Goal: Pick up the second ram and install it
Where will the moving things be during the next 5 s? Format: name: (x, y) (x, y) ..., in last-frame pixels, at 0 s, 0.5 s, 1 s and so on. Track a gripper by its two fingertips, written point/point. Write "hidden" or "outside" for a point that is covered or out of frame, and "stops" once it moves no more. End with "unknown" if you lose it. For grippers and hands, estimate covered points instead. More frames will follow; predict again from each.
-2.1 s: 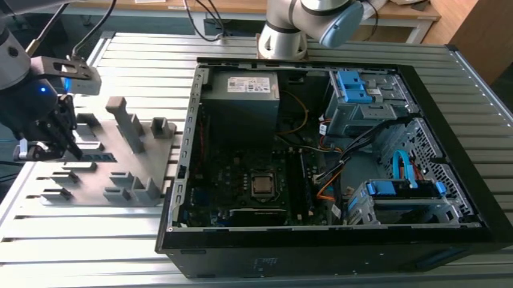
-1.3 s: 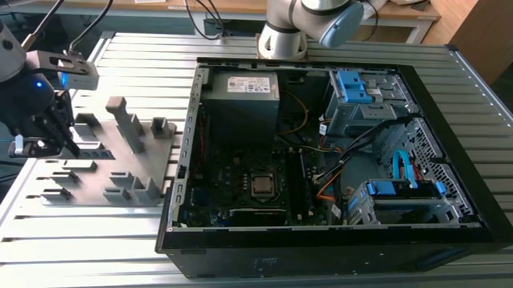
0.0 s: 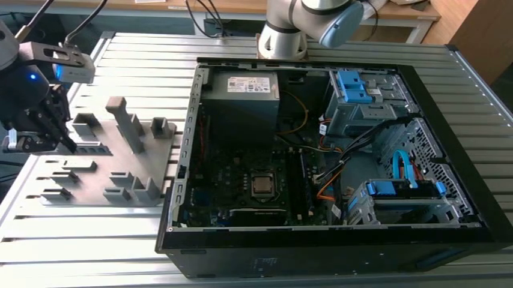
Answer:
RAM stick: (70, 150) (69, 148) (67, 146) (66, 144) (64, 142) (61, 140) (59, 137) (56, 134) (53, 131) (49, 128) (46, 126)
gripper: (69, 149)/(68, 151) (68, 148)/(67, 149) (66, 145)/(65, 147) (64, 143)/(63, 145) (62, 141)/(61, 143) (60, 139)/(59, 141) (58, 136)/(57, 138) (55, 133)/(54, 135) (53, 131)/(52, 133) (51, 128)/(50, 130) (48, 125)/(47, 127)

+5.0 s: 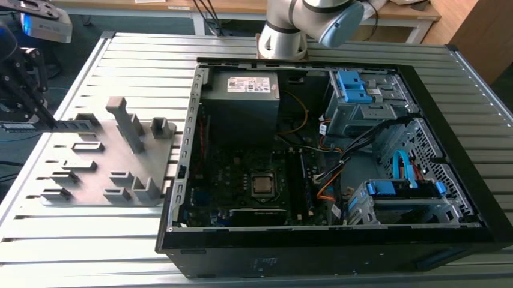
RAM stick: (46, 126) (43, 122) (37, 116) (30, 110) (27, 107) (27, 107) (30, 107) (37, 107) (44, 107) (53, 107) (61, 107)
gripper: (48, 125)/(47, 127) (45, 121)/(43, 123) (40, 115)/(38, 117) (35, 110)/(34, 112) (32, 106)/(31, 108) (32, 106)/(31, 108) (34, 106)/(33, 108) (42, 106)/(40, 108) (50, 107)/(48, 109) (58, 107)/(56, 109) (65, 107)/(64, 109)

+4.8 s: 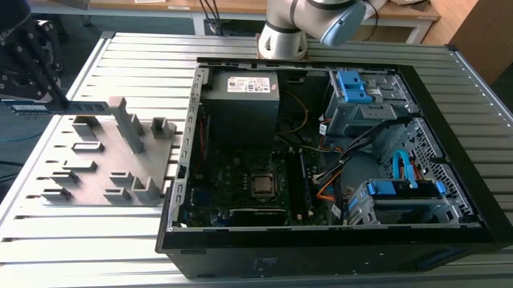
RAM stick: (58, 107) (65, 107) (73, 107) (80, 107) (88, 107) (95, 108) (103, 108) (111, 108) (119, 109) (127, 109) (134, 109)
gripper: (62, 107)/(61, 109) (70, 107)/(69, 109) (77, 107)/(76, 109) (85, 107)/(84, 109) (93, 107)/(92, 109) (100, 107)/(99, 109) (108, 107)/(107, 109) (115, 108)/(114, 110) (123, 108)/(122, 110) (131, 108)/(130, 110) (138, 108)/(137, 110)

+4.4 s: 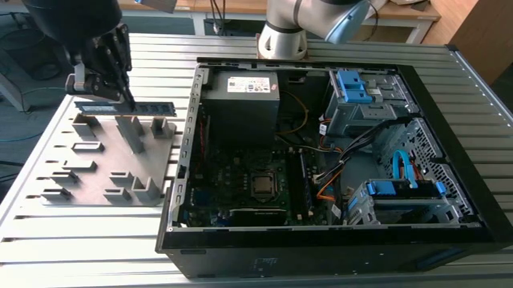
RAM stick: (125, 109) (132, 109) (140, 109) (148, 109) (157, 109) (166, 109) (175, 109) (183, 109) (190, 109) (197, 110) (205, 110)
gripper: (129, 108)/(128, 110) (136, 108)/(136, 110) (144, 108)/(143, 110) (152, 108)/(151, 110) (162, 108)/(161, 110) (170, 109)/(169, 110) (177, 109)/(177, 111) (185, 109)/(184, 111) (192, 109)/(192, 111) (200, 109)/(199, 111) (207, 109)/(206, 111)

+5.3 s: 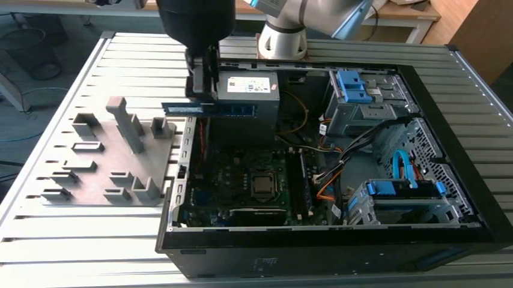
RAM stick: (209, 110) (216, 110) (222, 110) (228, 110) (234, 110) (240, 110) (244, 111) (248, 111) (249, 108) (252, 107) (256, 109)
gripper: (211, 109)/(210, 111) (218, 109)/(218, 111) (224, 110)/(224, 112) (230, 110)/(230, 112) (236, 110)/(236, 112) (242, 110)/(242, 112) (249, 110)/(249, 112) (251, 111)/(251, 113) (251, 109)/(251, 111) (253, 106)/(253, 108) (259, 109)/(259, 111)

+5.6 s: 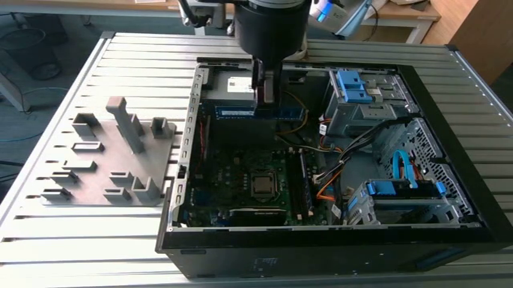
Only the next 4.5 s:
RAM stick: (259, 114) (259, 115) (259, 117) (259, 119) (259, 120) (259, 122) (259, 124) (261, 128) (264, 132) (266, 135)
gripper: (261, 113)/(261, 114) (261, 115)/(261, 116) (261, 116)/(261, 118) (261, 118)/(261, 120) (261, 120)/(261, 122) (260, 121)/(261, 123) (260, 124)/(260, 125) (261, 127)/(261, 129) (267, 129)/(267, 131) (268, 136)/(268, 137)

